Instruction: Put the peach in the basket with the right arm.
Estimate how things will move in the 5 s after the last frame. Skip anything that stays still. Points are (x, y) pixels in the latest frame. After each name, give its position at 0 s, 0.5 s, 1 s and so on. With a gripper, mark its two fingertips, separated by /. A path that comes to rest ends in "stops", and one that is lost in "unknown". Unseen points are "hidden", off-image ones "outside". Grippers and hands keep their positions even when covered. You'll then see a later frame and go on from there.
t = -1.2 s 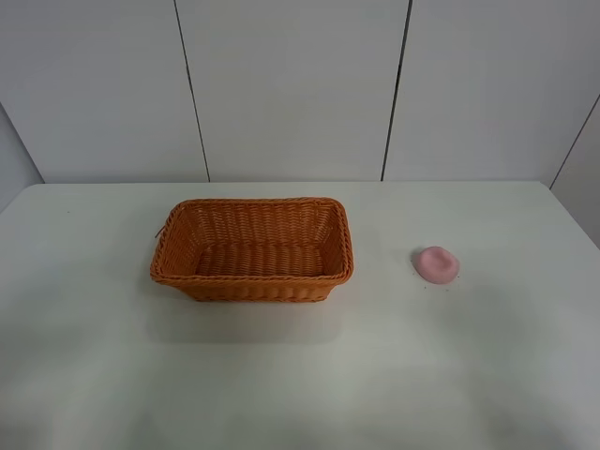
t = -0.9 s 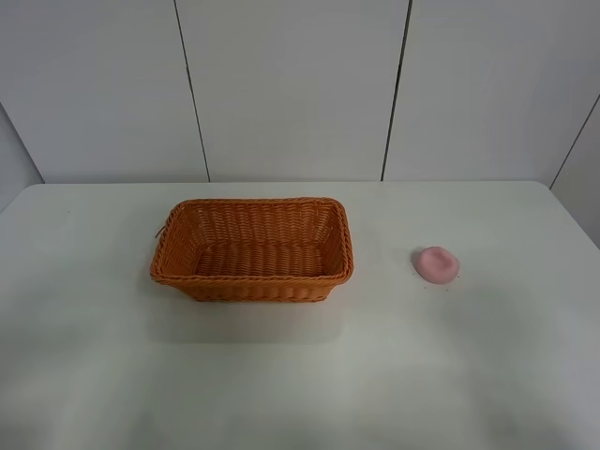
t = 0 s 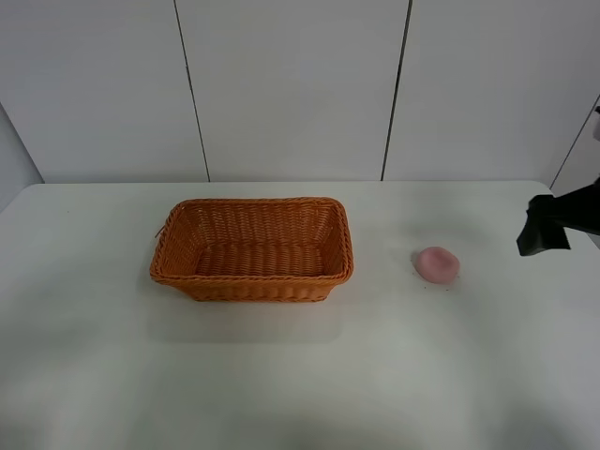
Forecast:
pink peach: (437, 264) (437, 264) (437, 264) (437, 264) (438, 264) (445, 253) (450, 210) (401, 190) (340, 183) (277, 220) (265, 249)
black robot gripper: (522, 255)/(596, 253) (459, 238)/(522, 237) (442, 249)/(502, 248) (425, 261)/(482, 260) (417, 270)/(463, 267) (438, 259)/(454, 250) (443, 217)/(454, 210) (395, 198)/(407, 190) (335, 190)/(346, 182) (270, 227)/(283, 217) (255, 251)/(286, 235)

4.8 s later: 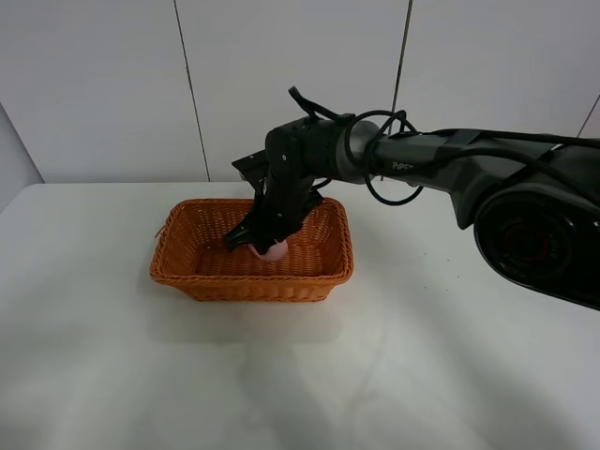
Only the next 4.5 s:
pink peach: (268, 245) (261, 256) stops
black robot gripper: (259, 253)/(275, 243) (250, 244)/(301, 220) (261, 161)/(319, 142) (366, 139)/(424, 131) (434, 127)/(492, 125) (459, 158)/(518, 156) (523, 256)/(580, 253) (573, 356)/(598, 356) outside outside

